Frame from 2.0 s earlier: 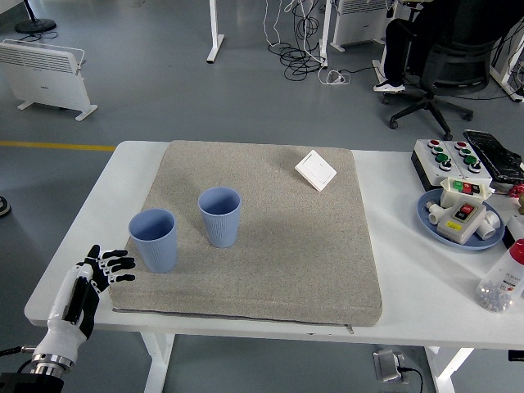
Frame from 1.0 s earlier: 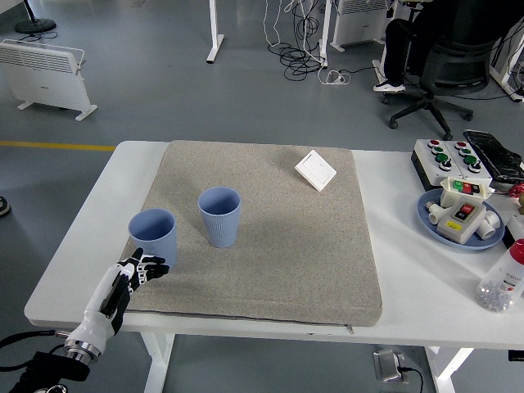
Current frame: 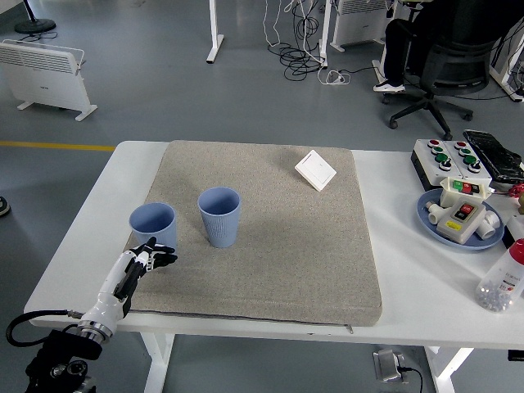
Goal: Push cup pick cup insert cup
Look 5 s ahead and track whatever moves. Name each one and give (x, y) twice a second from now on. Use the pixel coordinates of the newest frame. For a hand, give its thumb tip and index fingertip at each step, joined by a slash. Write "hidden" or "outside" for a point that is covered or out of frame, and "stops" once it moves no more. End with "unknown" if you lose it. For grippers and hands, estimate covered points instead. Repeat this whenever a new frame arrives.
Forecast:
blue ribbed cup: (156, 233) (155, 228) (156, 219) (157, 211) (157, 206) (158, 203) (158, 200) (160, 197) (161, 195) stops
black and white robot hand: (154, 238)/(174, 250) (155, 235)/(172, 247) (160, 223)/(176, 237) (163, 214)/(175, 228) (163, 207)/(175, 221) (166, 206)/(177, 219) (169, 202)/(179, 216) (174, 199)/(183, 213) (176, 199)/(184, 214) (177, 194)/(184, 208) (176, 192)/(184, 206)

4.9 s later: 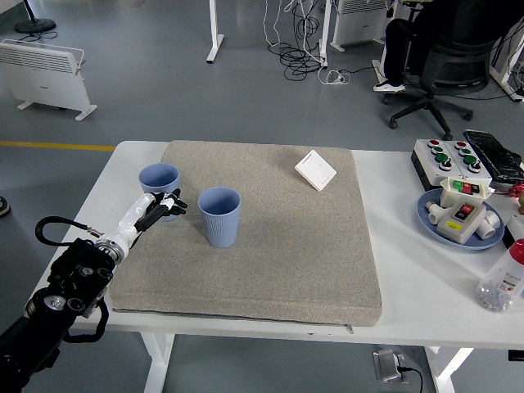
blue ribbed cup: (220, 216) (220, 216) (220, 216) (220, 216) (220, 216) (220, 216) (220, 216) (224, 215) (226, 218) (227, 201) (197, 151)
black and white robot hand: (178, 191)/(186, 205) (168, 196)/(176, 210) (173, 175)/(177, 180) (210, 172)/(206, 150) (241, 215)/(239, 165) (231, 228)/(238, 175) (224, 229)/(234, 184) (226, 226)/(236, 185) (230, 228)/(239, 189) (230, 211)/(240, 170) (202, 162)/(210, 118)

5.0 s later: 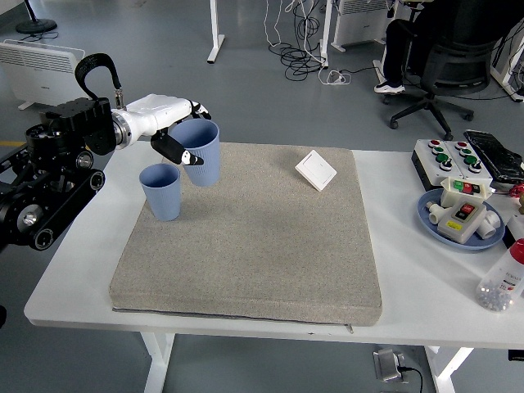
blue ribbed cup: (197, 151) (147, 130) (147, 142) (150, 150) (154, 157) (155, 163) (160, 185) stops
black and white robot hand: (202, 162)/(210, 118) (153, 138)/(154, 96) (154, 150)/(153, 108) (157, 158)/(157, 117) (161, 165)/(161, 124) (162, 170)/(161, 130) (169, 167)/(161, 117) (135, 100)/(122, 76) (78, 98)/(84, 88) (56, 199)/(84, 195) (59, 222)/(85, 215)

